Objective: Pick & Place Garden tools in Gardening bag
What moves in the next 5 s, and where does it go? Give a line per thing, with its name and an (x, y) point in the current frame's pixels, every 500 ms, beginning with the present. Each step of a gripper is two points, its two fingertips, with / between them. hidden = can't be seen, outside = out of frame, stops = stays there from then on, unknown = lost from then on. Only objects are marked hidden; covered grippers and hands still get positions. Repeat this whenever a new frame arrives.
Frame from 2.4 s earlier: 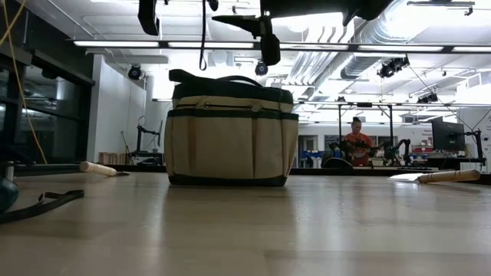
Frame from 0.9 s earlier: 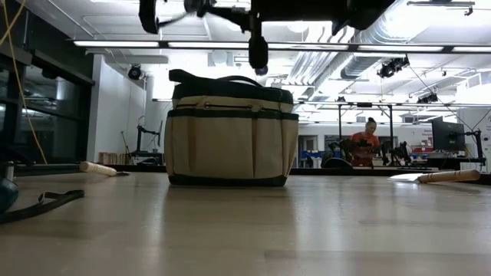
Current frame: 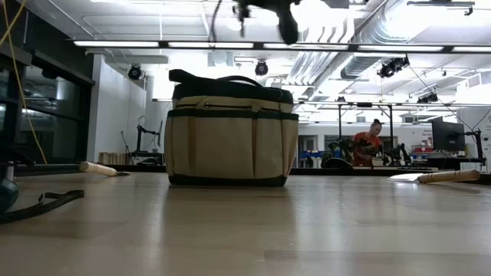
slim green-handled garden snips: (242, 8) (308, 22) (323, 50) (329, 58) (327, 65) (321, 61) (301, 65) (292, 68) (292, 73) (292, 79) (293, 85)
robot's left gripper: outside (153, 24)/(152, 22) (127, 35)/(125, 33) (117, 55)/(116, 54) (116, 62)/(115, 60) stops
robot's right gripper: outside outside/(290, 1) (308, 28)/(309, 30) (317, 30)/(317, 32) (319, 33)/(319, 35) (310, 32)/(311, 34) (293, 38)/(294, 40) (285, 34)/(286, 36) (284, 46)/(284, 48) (282, 50)/(282, 52) (281, 55)/(282, 57)

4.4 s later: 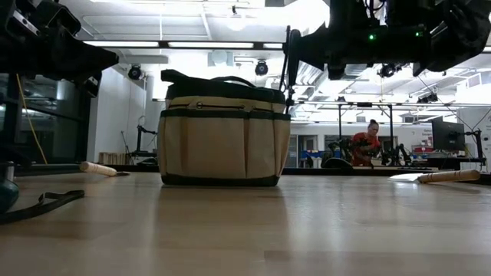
beige and green gardening bag: (224, 132) (225, 132) (225, 132) (225, 132) (225, 132) (218, 132) (213, 132) stops
slim green-handled garden snips: (292, 77) (293, 84) (292, 81) (290, 82) (287, 91) (278, 95) (273, 96) (273, 102) (273, 110) (273, 117) (273, 117)
robot's right gripper: (282, 48)/(282, 50) (281, 55)/(282, 57) (281, 52)/(281, 54) (281, 50)/(282, 52) (281, 57)/(282, 58) (265, 69)/(266, 70) (265, 60)/(266, 61) (263, 72)/(264, 73) (263, 72)/(264, 74) (265, 61)/(267, 65) (266, 60)/(268, 64)

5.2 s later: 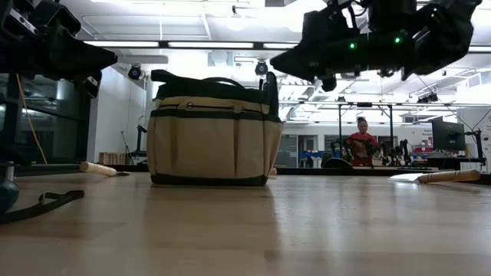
slim green-handled garden snips: (273, 117) (272, 122) (271, 123) (271, 124) (271, 125) (270, 128) stops
robot's right gripper: (270, 63)/(272, 66) (271, 74)/(273, 78) (270, 57)/(272, 61) (270, 79)/(272, 83) (269, 59)/(271, 64) (267, 78)/(269, 82) (268, 55)/(270, 60) (269, 74)/(271, 79) (280, 56)/(283, 60) (299, 58)/(302, 62) (306, 68)/(310, 71)

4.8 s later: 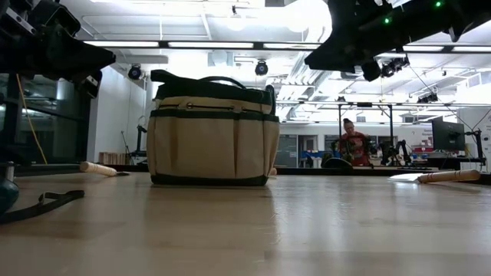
robot's left gripper: (114, 64)/(112, 63) (114, 64)/(112, 62) (114, 64)/(113, 63) (114, 64)/(113, 63) (100, 57)/(98, 56) (82, 77)/(76, 75) (76, 79)/(33, 67) (80, 108)/(31, 103) (60, 135)/outside (43, 164)/outside (32, 172)/outside
robot's right gripper: (305, 63)/(308, 66) (306, 69)/(314, 77) (312, 80)/(323, 90) (306, 78)/(314, 89) (306, 76)/(313, 88) (306, 76)/(313, 88) (308, 80)/(315, 92) (308, 80)/(315, 92) (308, 80)/(315, 92) (310, 85)/(317, 96) (310, 86)/(318, 97)

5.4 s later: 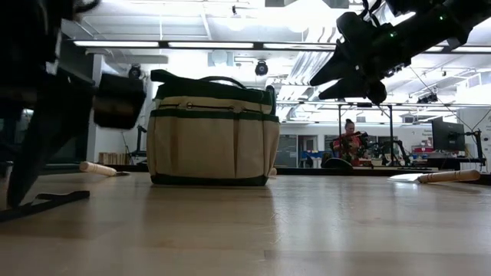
green pruning shears with strap: hidden hidden hidden (2, 195) (19, 145) (50, 87) (54, 86) (74, 65) (94, 44) (113, 29) (129, 41)
robot's left gripper: (14, 197)/outside outside outside outside (61, 146)/(46, 146) (112, 58)/(101, 57) (121, 52)/(112, 50) (139, 19)/(135, 17) outside outside (148, 22)/(147, 20)

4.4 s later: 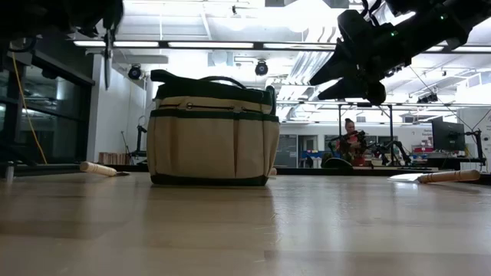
green pruning shears with strap: (110, 27) (126, 38) (142, 50) (154, 58) (166, 55) (173, 59) (174, 67) (173, 76) (172, 77) (169, 73) (165, 84)
robot's left gripper: outside (145, 16)/(144, 14) (154, 29)/(153, 27) (164, 35)/(164, 34) (174, 33)/(173, 32) (185, 41)/(185, 39) (186, 48)/(186, 47) (186, 54)/(185, 53) (186, 64)/(186, 63) (183, 53)/(183, 52) (183, 63)/(182, 62)

